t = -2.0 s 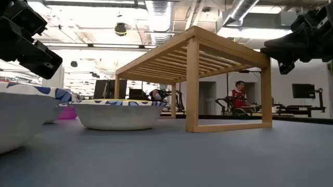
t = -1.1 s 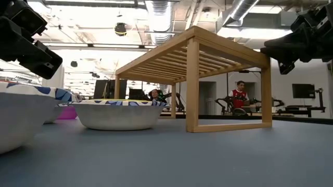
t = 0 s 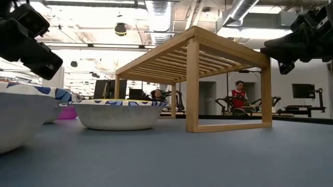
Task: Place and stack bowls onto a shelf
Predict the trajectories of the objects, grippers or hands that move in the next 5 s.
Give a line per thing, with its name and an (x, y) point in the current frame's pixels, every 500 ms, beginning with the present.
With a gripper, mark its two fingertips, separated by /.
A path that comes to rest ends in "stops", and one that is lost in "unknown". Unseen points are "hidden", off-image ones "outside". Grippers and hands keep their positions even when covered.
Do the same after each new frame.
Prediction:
robot's left gripper: (52, 60)/(44, 54) (68, 4)/outside outside outside outside (97, 31)/(105, 19) (77, 55)/(87, 50) (72, 76)/(79, 77) (72, 90)/(77, 94) (65, 100)/(70, 103) (66, 101)/(69, 102)
robot's right gripper: (267, 46)/(262, 53) (267, 47)/(262, 53) (267, 46)/(262, 53) (266, 42)/(263, 52) (265, 43)/(263, 53) outside/(268, 10) (274, 17)/(274, 24) (268, 30)/(269, 37) stops

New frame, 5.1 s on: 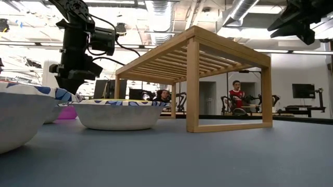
pink plastic bowl: (65, 111) (65, 111) (65, 111) (65, 111) (64, 111) (61, 110) (59, 110) (62, 101) (75, 79) (100, 47) (114, 40)
wooden slatted shelf: (194, 79) (194, 79) (194, 79) (194, 79) (195, 79) (197, 79) (200, 79) stops
robot's left gripper: (67, 101)/(68, 102) (63, 85)/(63, 85) (54, 97)/(57, 97) (54, 98)/(62, 100) (59, 98)/(65, 100) (56, 104)/(61, 106) (57, 105)/(58, 106) (66, 99)/(66, 99) (82, 72)/(82, 72) (116, 26)/(116, 26) (132, 12)/(132, 12)
robot's right gripper: (268, 31)/(269, 37) (268, 32)/(270, 38) (269, 33)/(270, 39) (269, 33)/(270, 39) (269, 33)/(270, 39) (269, 33)/(270, 39) (269, 33)/(270, 39) (269, 33)/(270, 39) (269, 33)/(271, 40) (268, 32)/(270, 39) (265, 25)/(265, 25)

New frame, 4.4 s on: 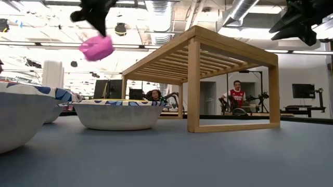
pink plastic bowl: (97, 48) (111, 41) (126, 34) (134, 34) (139, 40) (151, 48) (149, 58) (150, 61) stops
robot's left gripper: (107, 36)/(107, 36) (131, 11)/(131, 11) (137, 18)/(137, 18) (138, 17)/(138, 17) (140, 19)/(140, 19) (157, 38)/(157, 38) (156, 51)/(156, 51) (153, 40)/(156, 38) (110, 18)/(115, 12) (96, 57)/(104, 54) (87, 89)/(96, 87)
robot's right gripper: (269, 33)/(271, 40) (262, 24)/(262, 26) (286, 50)/(286, 50) (281, 70)/(281, 70) (282, 74)/(282, 74) (280, 70)/(280, 70) stops

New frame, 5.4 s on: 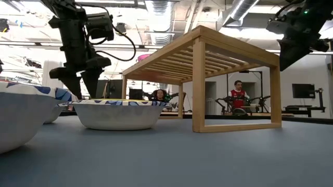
white paper bowl with patterned rim: hidden hidden hidden hidden (110, 105) (108, 92) (100, 74) (91, 42) (103, 3) (142, 1) (180, 8)
robot's left gripper: (82, 99)/(94, 97) (84, 105)/(97, 102) (86, 110)/(98, 106) (92, 109)/(92, 108) (94, 101)/(94, 101) (88, 85)/(88, 85) (74, 73)/(74, 73) (60, 53)/(60, 53) (87, 4)/(87, 4) (128, 1)/(128, 1) (161, 5)/(161, 5)

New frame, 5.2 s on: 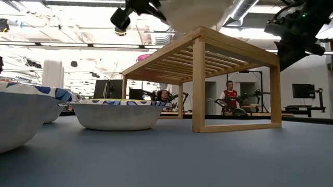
white paper bowl with patterned rim: (196, 10) (200, 24) (198, 32) (197, 37) (199, 37) (184, 40) (178, 46) stops
robot's left gripper: (167, 19)/(167, 19) (173, 29)/(173, 29) (171, 31)/(173, 29) (166, 38)/(175, 28) (159, 46)/(170, 33) (135, 54)/(147, 43) (156, 43)/(167, 30) (168, 6)/outside (110, 20)/(113, 10) (105, 47)/(97, 41) (104, 73)/(84, 70)

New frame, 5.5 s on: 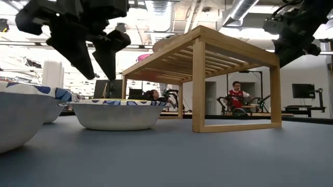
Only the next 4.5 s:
yellow plastic bowl: (118, 112) (118, 112) (118, 112) (122, 100) (118, 61) (119, 29) (137, 35) (151, 42) (151, 50) (152, 51)
robot's left gripper: (112, 80)/(93, 80) (116, 102)/(96, 105) (105, 109)/(98, 110) (98, 107)/(98, 107) (97, 44)/(97, 44) (119, 9)/(119, 9) (140, 24)/(140, 24) (148, 40)/(148, 40) (148, 47)/(148, 47) (151, 46)/(150, 46)

